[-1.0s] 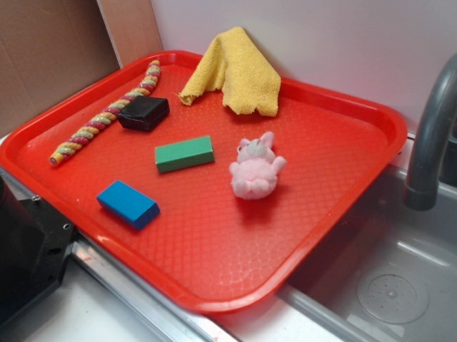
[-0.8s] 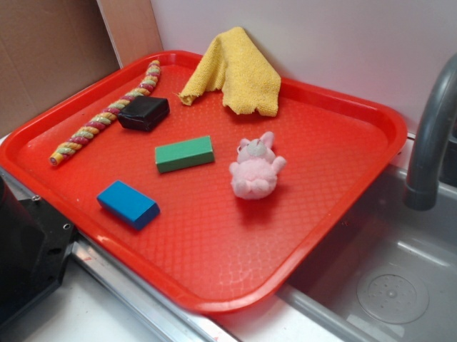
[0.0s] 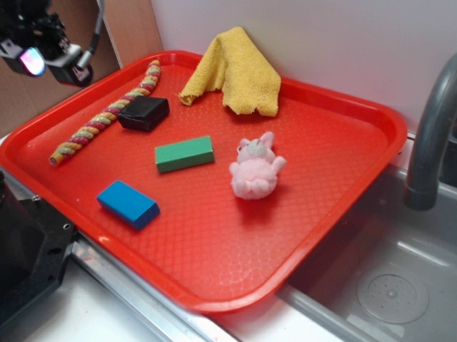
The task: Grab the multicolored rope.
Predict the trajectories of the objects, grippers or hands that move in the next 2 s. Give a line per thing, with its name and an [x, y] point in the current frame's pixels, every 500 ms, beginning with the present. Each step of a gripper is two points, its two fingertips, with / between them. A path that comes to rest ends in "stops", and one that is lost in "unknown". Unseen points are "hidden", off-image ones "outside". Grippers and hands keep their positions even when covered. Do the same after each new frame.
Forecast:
multicolored rope: [111, 113] [111, 113] [111, 113] [105, 92] [99, 71]
robot's right gripper: [45, 66]/[83, 75] [70, 114]/[105, 118] [91, 130]/[125, 140] [94, 134]/[113, 139] [84, 88]/[98, 92]

